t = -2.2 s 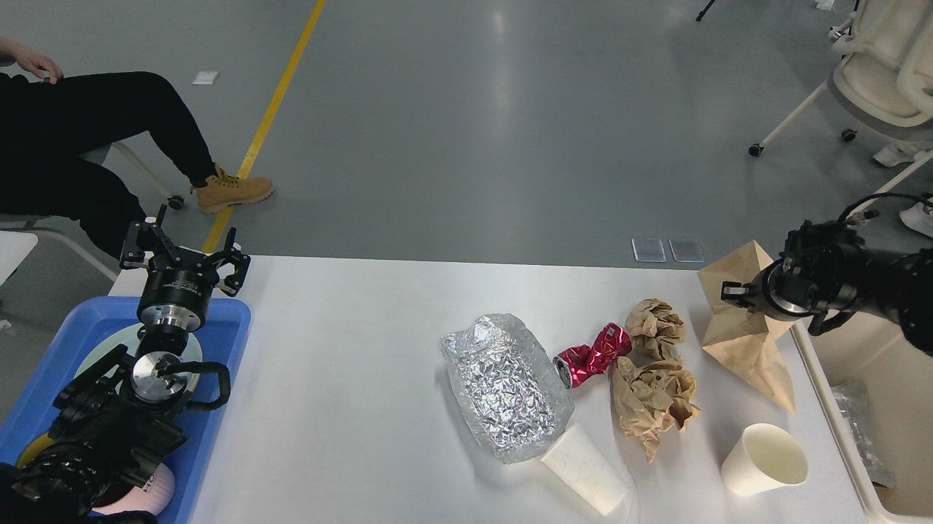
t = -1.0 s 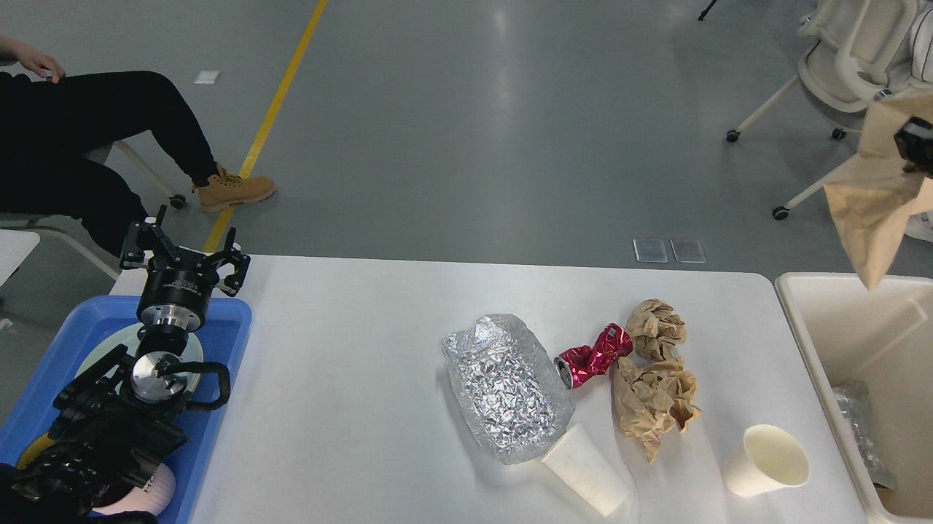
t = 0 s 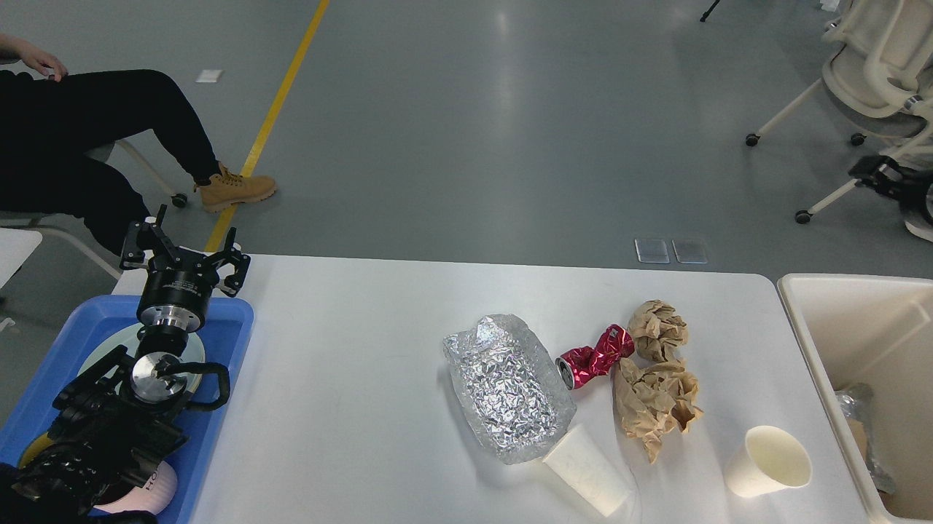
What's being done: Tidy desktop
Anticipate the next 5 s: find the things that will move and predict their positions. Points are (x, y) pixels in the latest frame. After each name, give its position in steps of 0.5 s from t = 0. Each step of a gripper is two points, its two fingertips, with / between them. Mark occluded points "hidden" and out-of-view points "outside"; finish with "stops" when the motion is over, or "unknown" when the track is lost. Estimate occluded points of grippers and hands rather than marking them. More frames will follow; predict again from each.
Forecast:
white paper cup: (765, 460) (765, 460) (765, 460) (765, 460) (765, 460) (765, 460) (767, 452) (770, 373) (769, 211) (854, 218) (921, 345)
robot's right gripper: (868, 185)/(927, 223) (684, 141)/(753, 160) (649, 194)/(724, 207) (697, 342)/(766, 367) (702, 412)/(769, 443) (720, 436)/(767, 459) (741, 458)/(741, 458) (751, 373)/(751, 373) (732, 175)/(732, 175) (863, 196)/(863, 196) (888, 338)/outside

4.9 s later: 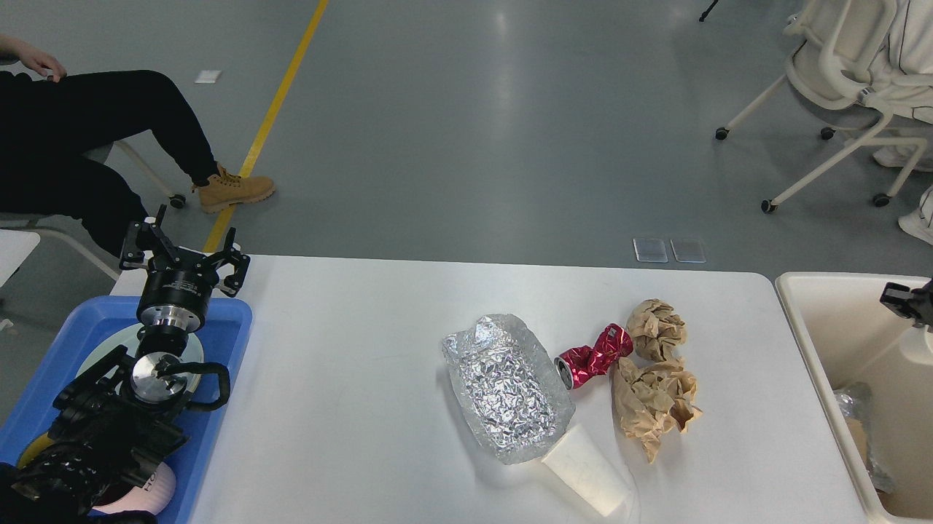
large crumpled brown paper: (655, 402) (655, 402) (655, 402) (655, 402) (655, 402) (655, 402) (652, 403) (674, 414) (743, 382) (783, 237) (867, 253)
robot's right gripper: (893, 312)/outside (869, 304)/outside (720, 204)/(787, 226) (667, 147)/(745, 162) (644, 343)/(709, 363) (646, 391)/(708, 414) (640, 404)/(695, 429) (675, 440)/(675, 440) (724, 411)/(724, 411) (794, 257)/(794, 257) (843, 148)/(843, 148)

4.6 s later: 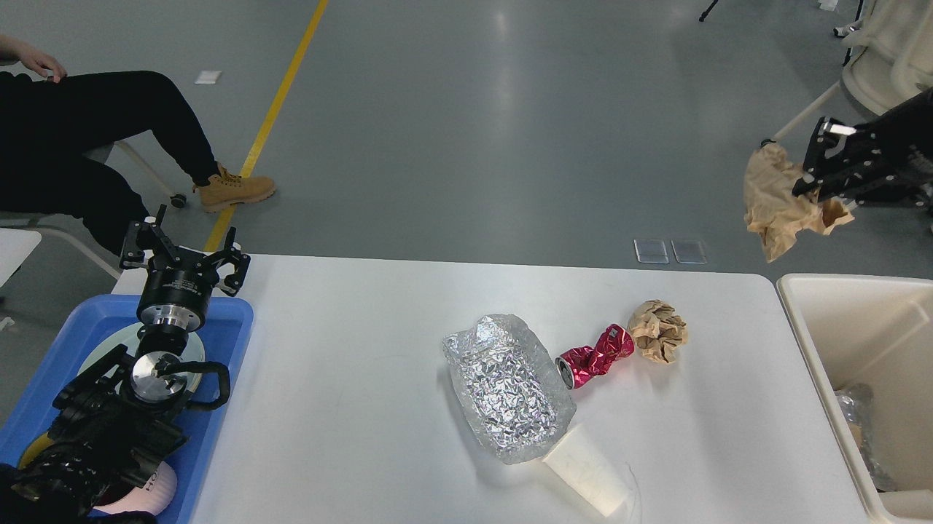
large crumpled brown paper: (789, 202) (886, 266) hidden hidden hidden hidden hidden hidden hidden hidden hidden
small brown paper ball: (656, 330) (656, 330) (656, 330) (656, 330) (656, 330) (656, 330) (656, 330) (656, 330) (656, 332) (663, 337) (682, 282)
robot's right gripper: (799, 211)/(799, 211) (877, 175)/(877, 175) outside (901, 264)/outside (751, 162)/(821, 184) (654, 168)/(729, 181) (663, 263)/(724, 281) (650, 299)/(703, 322) (637, 307)/(686, 331) (658, 332)/(658, 332) (666, 326)/(666, 326)

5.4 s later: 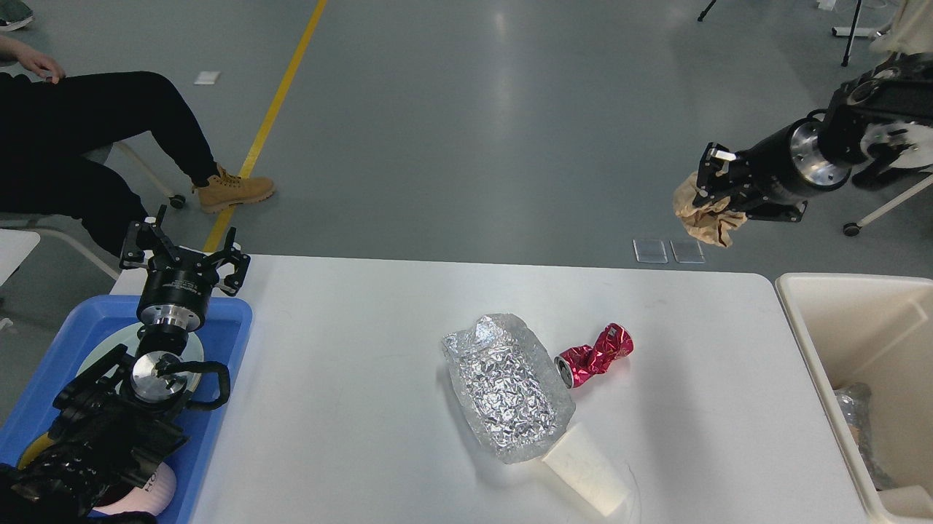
small brown paper ball: (709, 210) (735, 150) hidden hidden hidden hidden hidden hidden hidden hidden hidden
robot's right gripper: (701, 223)/(701, 223) (749, 141)/(749, 141) outside (911, 358)/outside (873, 344)/(930, 388) (759, 245)/(824, 272) (646, 184)/(726, 194) (634, 226)/(706, 240) (625, 320)/(679, 348) (588, 334)/(634, 363) (590, 342)/(633, 371)

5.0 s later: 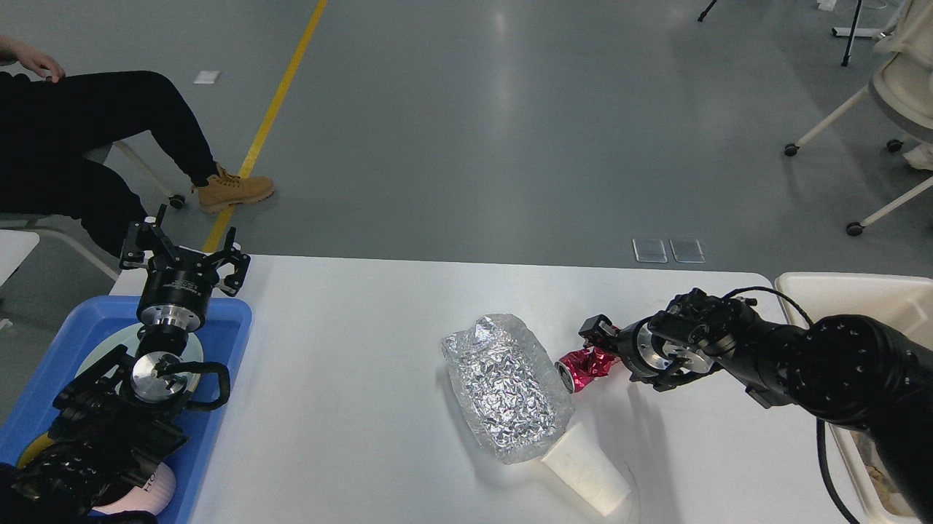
crushed red can: (593, 361) (596, 373) (603, 361) (673, 190) (784, 154) (908, 339) (867, 406) hidden hidden hidden hidden
robot's right gripper: (590, 343)/(632, 371) (592, 355)/(611, 369) (609, 353)/(610, 354) (669, 202)/(671, 203) (764, 124)/(768, 128) (925, 292)/outside (897, 335)/outside (838, 241)/(900, 274) (652, 229)/(720, 242) (600, 236)/(678, 236) (587, 291)/(652, 296)

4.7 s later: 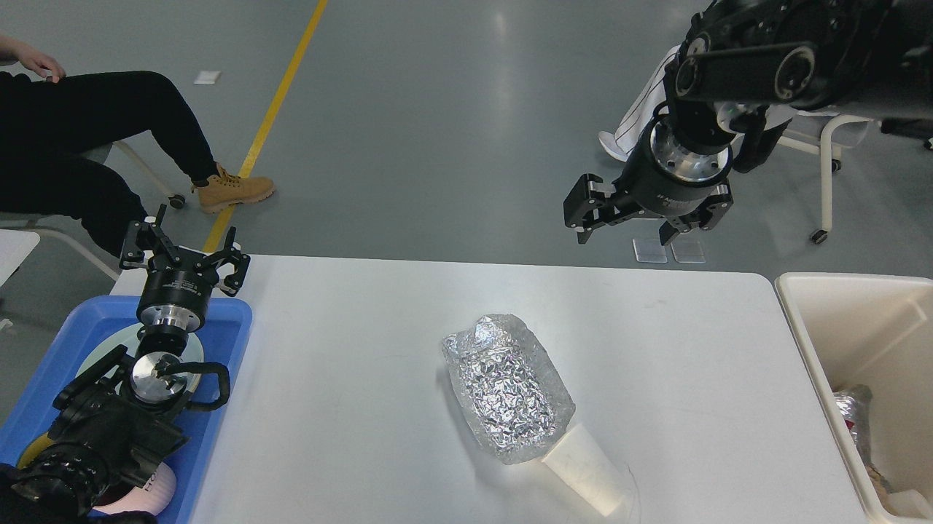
aluminium foil tray: (507, 387) (507, 387) (507, 387) (507, 387) (507, 387) (507, 388) (524, 357) (565, 274) (670, 149) (832, 200) (913, 339)
robot's right gripper: (589, 231)/(666, 231) (582, 332)/(645, 336) (573, 387)/(631, 388) (567, 399)/(624, 402) (569, 406)/(602, 409) (557, 414)/(565, 415) (562, 408)/(562, 408) (606, 342)/(606, 342) (699, 178)/(699, 178) (871, 245)/(871, 245) outside

